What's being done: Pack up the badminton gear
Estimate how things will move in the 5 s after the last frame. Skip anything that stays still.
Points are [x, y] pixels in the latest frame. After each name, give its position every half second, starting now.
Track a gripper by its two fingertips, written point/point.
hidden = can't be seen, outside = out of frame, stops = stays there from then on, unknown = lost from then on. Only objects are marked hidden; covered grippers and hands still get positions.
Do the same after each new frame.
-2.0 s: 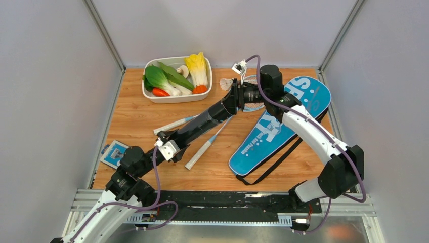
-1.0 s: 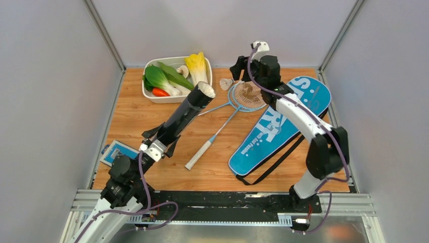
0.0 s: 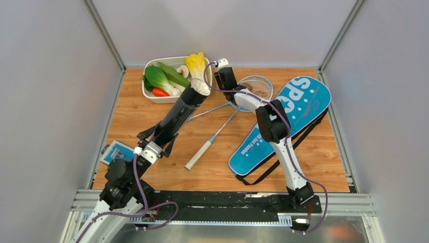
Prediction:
black shuttlecock tube: [180, 115] [180, 115] [180, 115] [183, 117] [189, 124] [194, 127] stops
white shuttlecock: hidden hidden hidden [249, 60] [240, 91] [236, 105] [232, 108] [229, 111] stops
robot's left gripper: [164, 121]/[178, 132] [164, 121]/[178, 132] [165, 121]/[179, 132] [169, 124]/[182, 135] [174, 126]/[185, 139] [178, 129]/[188, 142] stops
robot's right gripper: [225, 81]/[232, 79] [232, 80]/[233, 80] [236, 66]/[236, 66] [250, 54]/[250, 54] [243, 87]/[243, 87] [236, 102]/[236, 102] [226, 108]/[227, 105] [227, 106]/[230, 102] [232, 103]/[232, 103] [226, 104]/[226, 104] [225, 105]/[229, 103]

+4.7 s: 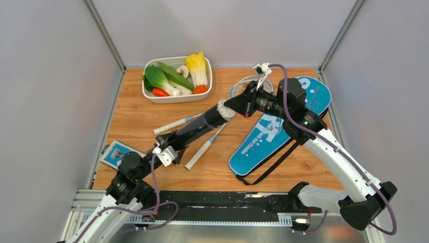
white shuttlecock: [225, 109] [227, 110] [228, 111] [228, 112] [227, 113] [228, 115] [229, 117] hidden hidden hidden [223, 107]
robot's right gripper: [224, 103]/[224, 103] [229, 103]/[236, 99] [230, 109]/[236, 106] [232, 110]/[232, 110] [227, 112]/[227, 112] [227, 112]/[237, 106] [228, 118]/[233, 112] [219, 124]/[222, 120] [219, 123]/[222, 120] [218, 124]/[222, 119] [240, 102]/[249, 98]

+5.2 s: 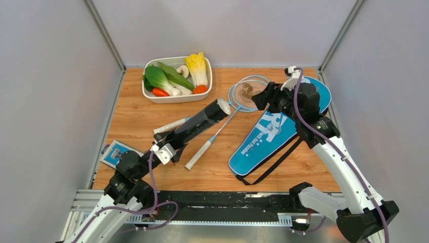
black shuttlecock tube: [194, 125] [193, 126] [193, 126] [193, 126] [194, 127] [195, 129] [196, 135] [197, 141] stops
translucent tube lid: [276, 122] [276, 122] [276, 123] [275, 121] [267, 115] [248, 106] [243, 117] [238, 126] stops
robot's left gripper: [178, 129]/[188, 142] [177, 130]/[188, 143] [177, 130]/[188, 143] [177, 130]/[187, 143] [177, 130]/[187, 143] [178, 131]/[188, 145] [184, 137]/[191, 151] stops
robot's right gripper: [254, 97]/[265, 97] [278, 114]/[285, 118] [280, 125]/[286, 128] [280, 129]/[280, 129] [273, 108]/[273, 108] [250, 103]/[250, 103] [240, 113]/[240, 113] [241, 118]/[241, 118] [242, 120]/[242, 120] stops

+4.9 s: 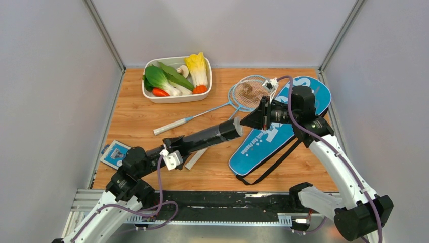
black shuttlecock tube: [196, 141] [196, 141] [196, 142] [192, 145] [191, 145] [190, 146] [189, 146] [189, 146] [189, 145] [188, 140] [171, 124]
translucent tube lid: [238, 126] [237, 128] [236, 128] [230, 130] [227, 128] [225, 130] [223, 130] [222, 130] [222, 129] [220, 121] [193, 132]
robot's left gripper: [185, 137]/[192, 152] [186, 137]/[192, 152] [186, 138]/[193, 152] [186, 141]/[192, 155] [186, 142]/[193, 156] [188, 141]/[194, 156] [188, 141]/[194, 155] [187, 141]/[193, 156] [186, 142]/[193, 156] [186, 139]/[193, 153] [183, 125]/[193, 138]
robot's right gripper: [240, 122]/[241, 121] [239, 123]/[241, 120] [237, 125]/[239, 120] [228, 126]/[231, 122] [226, 123]/[230, 118] [225, 132]/[228, 126] [224, 134]/[225, 129] [221, 130]/[224, 124] [219, 125]/[221, 123] [218, 122]/[223, 116] [235, 115]/[244, 102]

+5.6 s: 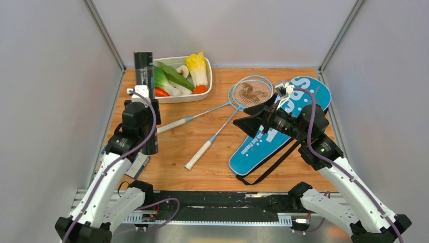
black shuttlecock tube: [146, 103] [136, 113] [139, 130] stops
translucent tube lid: [150, 152] [159, 148] [158, 157] [158, 157] hidden hidden hidden hidden hidden hidden hidden
blue badminton racket: [231, 119] [231, 119] [231, 119] [231, 119] [231, 119] [231, 119] [231, 118] [232, 115] [239, 114] [247, 114] [253, 110]
robot's left gripper: [141, 111]/[157, 110] [134, 120]/[146, 111] [131, 124]/[144, 112] [138, 118]/[153, 110] [186, 137]/[200, 140] [195, 152]/[206, 156] [199, 154]/[203, 156] [202, 153]/[206, 154] [210, 148]/[214, 150] [214, 149]/[217, 150] [216, 148]/[219, 149]
robot's right gripper: [234, 121]/[244, 110] [236, 124]/[247, 112] [238, 126]/[249, 114] [237, 124]/[251, 124] [240, 125]/[255, 127] [241, 125]/[257, 127] [240, 125]/[256, 127] [234, 135]/[247, 138] [225, 138]/[233, 142] [219, 136]/[223, 141] [220, 136]/[223, 139]

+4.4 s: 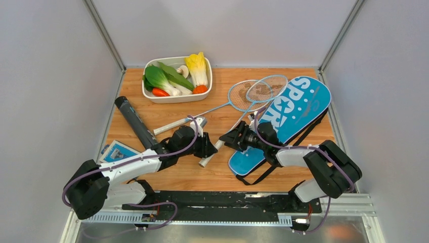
blue badminton racket: [247, 114] [251, 113] [264, 95] [311, 77] [330, 68] [327, 67] [327, 73] [325, 92] [329, 112] [328, 118] [332, 108]
blue racket bag: [284, 123] [284, 123] [284, 123] [284, 123] [284, 123] [284, 123] [284, 120] [285, 117] stops
robot's left gripper: [213, 149]/[217, 150] [216, 148]/[219, 149] [214, 145]/[222, 149] [220, 144]/[230, 151] [245, 161]/[253, 172] [251, 164]/[252, 165] [248, 161]/[248, 161] [248, 151]/[248, 151] [246, 142]/[246, 142] [242, 141]/[242, 141] [245, 143]/[252, 149]
robot's right gripper: [219, 137]/[224, 142] [220, 136]/[223, 139] [230, 130]/[231, 132] [254, 128]/[256, 128] [265, 136]/[268, 136] [269, 140]/[272, 140] [273, 137]/[276, 137] [272, 144]/[276, 145] [280, 151]/[283, 154] [274, 154]/[276, 157] [277, 146]/[279, 148]

